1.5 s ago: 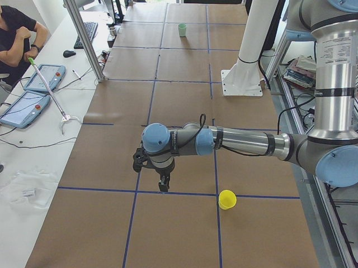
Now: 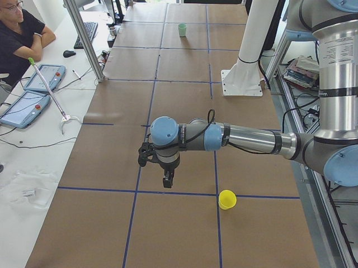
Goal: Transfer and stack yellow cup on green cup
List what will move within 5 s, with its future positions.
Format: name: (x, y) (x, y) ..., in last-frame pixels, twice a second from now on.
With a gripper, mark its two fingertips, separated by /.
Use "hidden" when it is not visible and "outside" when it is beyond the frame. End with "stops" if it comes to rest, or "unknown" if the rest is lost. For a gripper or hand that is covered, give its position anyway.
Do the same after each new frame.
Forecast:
robot's left gripper: (171, 184)/(174, 164) (176, 185)/(179, 165) (179, 185)/(183, 166) (188, 189)/(191, 169) (205, 199)/(207, 179) (207, 204)/(211, 185) (203, 196)/(203, 178) (196, 178)/(190, 165) (199, 177)/(186, 170) (211, 181)/(194, 181) (226, 180)/(208, 185)

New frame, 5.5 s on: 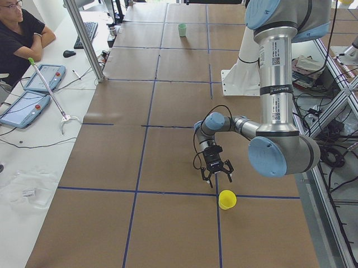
yellow cup: (227, 199) (227, 199) (227, 199) (227, 201) (226, 203) (223, 204) (214, 204) (185, 190) (166, 155) (147, 121) (140, 94)
robot's left gripper: (231, 184)/(213, 189) (233, 189)/(216, 195) (232, 196)/(215, 202) (232, 200)/(215, 206) (233, 206)/(219, 212) (236, 212)/(223, 216) (224, 211)/(210, 213) (192, 198)/(179, 196) (154, 165)/(145, 160) (137, 131)/(133, 124) (141, 96)/(142, 90)
robot's right gripper: (187, 8)/(185, 5) (188, 8)/(186, 5) (188, 8)/(186, 5) (188, 8)/(186, 5) (188, 8)/(186, 5) (187, 8)/(185, 5) (186, 7)/(184, 4) (185, 9)/(182, 6) (182, 13)/(179, 11) (176, 17)/(174, 15) (173, 26)/(171, 24)

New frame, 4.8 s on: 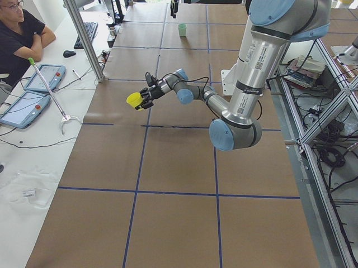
yellow cup: (135, 100) (149, 84) (162, 68) (172, 65) (179, 63) (180, 62) (181, 61) (181, 60) (180, 59) (179, 58) (176, 52)
robot's left gripper: (137, 106)/(136, 99) (149, 84)/(152, 78) (161, 74)/(167, 69) (171, 72)/(178, 67) (176, 69)/(183, 65) (177, 68)/(184, 65) (177, 67)/(184, 63) (177, 66)/(184, 62) (177, 65)/(184, 61) (176, 64)/(185, 59) (176, 63)/(185, 58)
robot's right gripper: (174, 22)/(171, 20) (173, 33)/(171, 31) (173, 42)/(171, 40) (169, 51)/(169, 48) (170, 56)/(171, 53) (175, 59)/(176, 56) (179, 61)/(179, 58) (180, 62)/(180, 60) (180, 62)/(180, 61) (179, 61)/(179, 60) (170, 56)/(171, 56)

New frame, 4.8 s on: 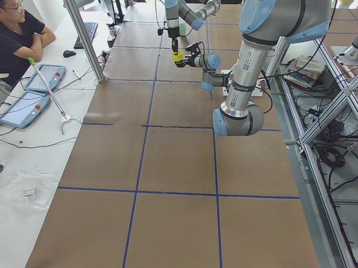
yellow cup: (177, 57) (173, 44) (169, 31) (169, 22) (177, 21) (180, 22) (181, 26) stops
robot's left gripper: (176, 63)/(185, 58) (176, 62)/(185, 57) (175, 62)/(184, 56) (175, 62)/(183, 56) (175, 61)/(183, 55) (175, 62)/(183, 55) (175, 61)/(183, 55) (175, 59)/(183, 52) (173, 64)/(181, 58) (169, 68)/(176, 61) (164, 74)/(170, 68)
robot's right gripper: (175, 59)/(175, 59) (163, 48)/(163, 48) (162, 32)/(162, 31) (172, 22)/(172, 22) (180, 21)/(180, 20) (182, 20)/(182, 20) (182, 21)/(182, 20) (180, 21)/(183, 17) (177, 19)/(180, 15) (174, 14)/(177, 10) (174, 11)/(176, 7)

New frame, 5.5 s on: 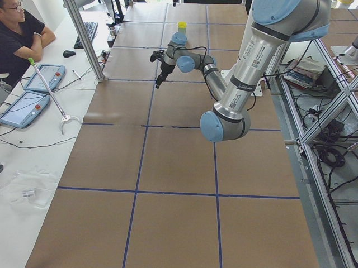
robot's left gripper: (157, 90)/(163, 82) (148, 116)/(153, 104) (144, 155)/(152, 140) (159, 182)/(166, 163) (173, 187)/(176, 167) (177, 185)/(180, 165) (178, 183)/(181, 163) (175, 182)/(179, 163) (177, 186)/(180, 166) (179, 190)/(182, 170) (179, 191)/(182, 171)
robot's right gripper: (174, 9)/(176, 5) (174, 7)/(176, 3) (175, 6)/(177, 2) (178, 7)/(179, 3) (181, 10)/(181, 6) (181, 10)/(181, 6) (182, 10)/(182, 6) (183, 9)/(183, 5) (185, 7)/(185, 3) stops

